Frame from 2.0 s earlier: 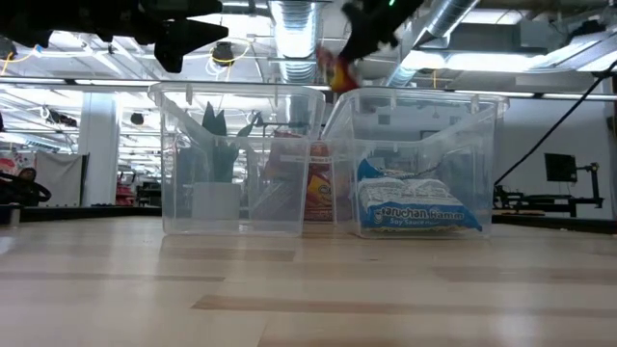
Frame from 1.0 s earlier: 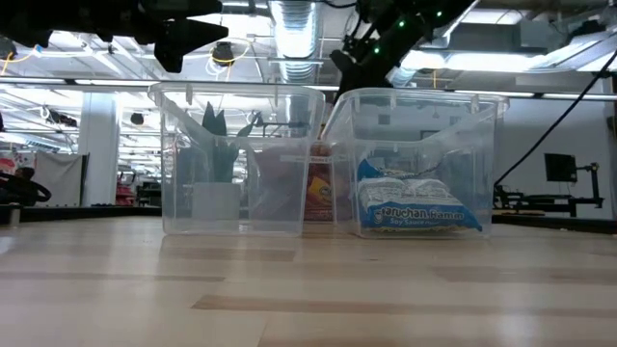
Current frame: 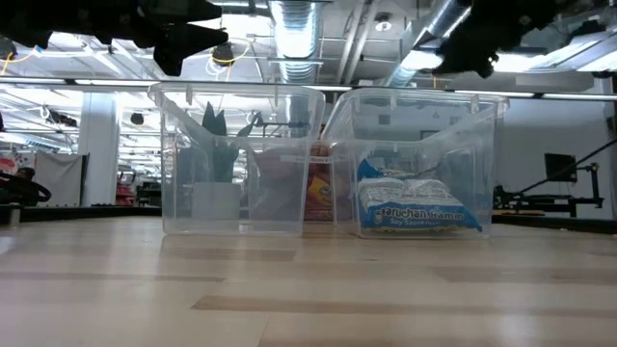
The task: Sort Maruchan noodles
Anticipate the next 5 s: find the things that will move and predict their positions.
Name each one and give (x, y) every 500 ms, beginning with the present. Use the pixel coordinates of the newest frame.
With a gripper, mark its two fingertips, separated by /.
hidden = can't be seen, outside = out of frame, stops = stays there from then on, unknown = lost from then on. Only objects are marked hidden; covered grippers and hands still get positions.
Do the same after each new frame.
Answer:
pink roast beef ramen packet: hidden hidden hidden hidden hidden hidden hidden (26, 216) (26, 216) (26, 216) (30, 200)
robot's left gripper: (228, 34)/(223, 13) (228, 34)/(222, 14) (226, 25)/(216, 1) (90, 90)/(70, 65) outside outside (2, 132)/(2, 132) (91, 24)/(91, 24) (16, 115)/(16, 115) (20, 151)/(9, 145) (39, 195)/(11, 201)
robot's right gripper: (437, 57)/(434, 76) outside/(410, 17) outside/(410, 21) (419, 3)/(410, 25) (419, 4)/(411, 26) (419, 6)/(411, 29) (419, 7)/(411, 29) (420, 10)/(411, 31) (420, 11)/(412, 33) stops

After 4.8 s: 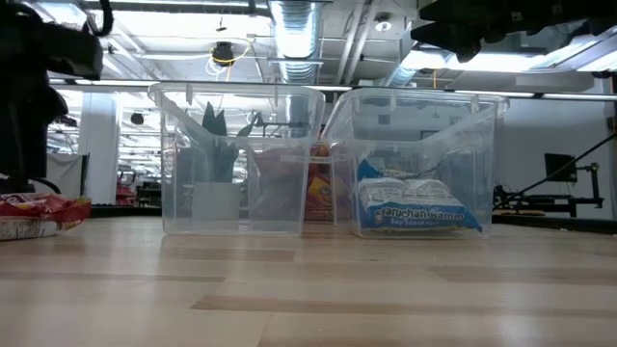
pink roast beef ramen packet: (26, 216) (35, 175) (45, 135) (54, 94) (200, 51) (269, 91) (254, 173) (230, 212) stops
robot's left gripper: (43, 173)/(19, 168) (30, 213)/(12, 228) (30, 172)/(30, 172) (90, 66)/(90, 66) (212, 8)/(212, 8) (276, 58)/(276, 58) (278, 68)/(283, 59) (260, 25)/outside (247, 29)/(247, 10) outside outside
robot's right gripper: (421, 15)/(412, 36) (421, 15)/(412, 37) (421, 15)/(412, 37) (421, 17)/(412, 38) (421, 17)/(412, 38) (422, 21)/(413, 41) (422, 21)/(413, 41) (421, 20)/(413, 42) outside/(455, 35) outside outside

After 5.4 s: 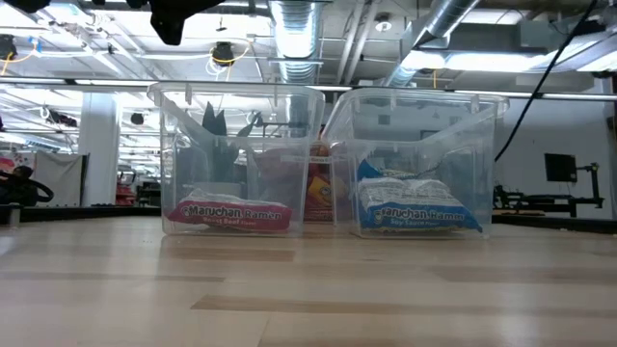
pink roast beef ramen packet: hidden (605, 241) (550, 239) (550, 240) (546, 236) (454, 138) (295, 19) (253, 67) (250, 146) (245, 183) (245, 183)
robot's left gripper: outside (226, 2)/outside (226, 4)/outside (226, 9)/outside (226, 10)/outside outside outside outside outside outside outside
robot's right gripper: outside outside (591, 113)/(565, 153) (592, 196)/(547, 196) (563, 237)/(543, 231) (477, 76)/(477, 77) outside (262, 52)/(263, 53) (257, 42)/(268, 55) (351, 38)/(355, 48) (414, 48)/(417, 61)

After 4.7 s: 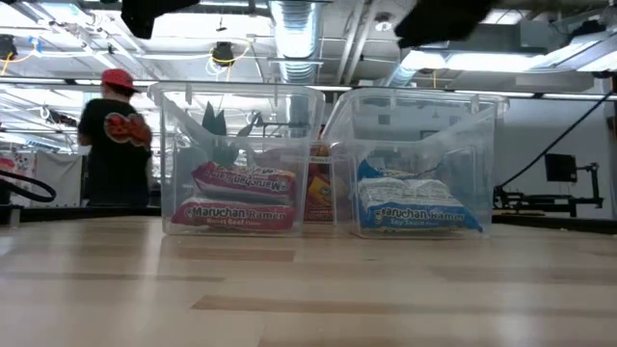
blue soy sauce ramen packet: hidden hidden hidden hidden hidden hidden (249, 8) (290, 32) (358, 74) (385, 131) (389, 144)
robot's left gripper: outside (156, 4)/outside outside outside outside outside outside outside (356, 54)/(357, 53) (318, 29)/(322, 16) outside
robot's right gripper: (393, 36)/(397, 47) (413, 56)/(416, 67) stops

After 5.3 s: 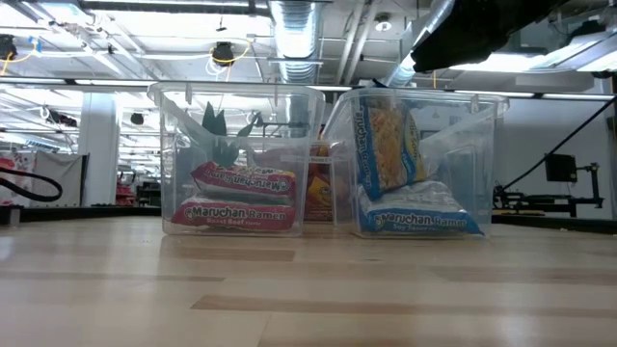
pink roast beef ramen packet: hidden hidden hidden hidden hidden (63, 19) (197, 23) (249, 59) (256, 44) (258, 67) (244, 151)
robot's left gripper: outside outside outside outside outside outside outside (240, 54)/(240, 54) (245, 23)/(245, 23) (250, 37)/(250, 37) (257, 40)/(260, 33)
robot's right gripper: (412, 59)/(415, 69) (408, 65)/(413, 74) (408, 65)/(413, 75) (408, 65)/(413, 74) (408, 65)/(413, 74) (408, 65)/(413, 74) (408, 65)/(413, 74) (407, 71)/(412, 80) (401, 89)/(407, 95) stops

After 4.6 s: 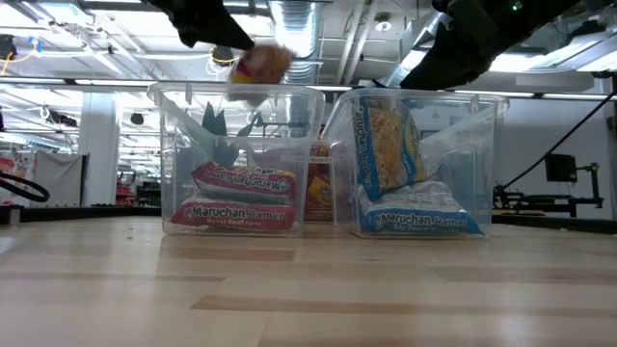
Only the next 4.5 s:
pink roast beef ramen packet: (258, 74) (241, 170) stops
robot's left gripper: (252, 44)/(252, 44) (253, 36)/(257, 27) (229, 37)/(228, 22) (193, 54)/(190, 43) (172, 83)/(172, 83) stops
robot's right gripper: (402, 87)/(407, 94) (402, 87)/(407, 94) (402, 87)/(407, 94) (402, 87)/(407, 94) (408, 83)/(413, 91) (462, 58)/(468, 68) (489, 83)/(490, 89) (496, 70)/(495, 70) (486, 84)/(486, 85) (477, 103)/(476, 104)

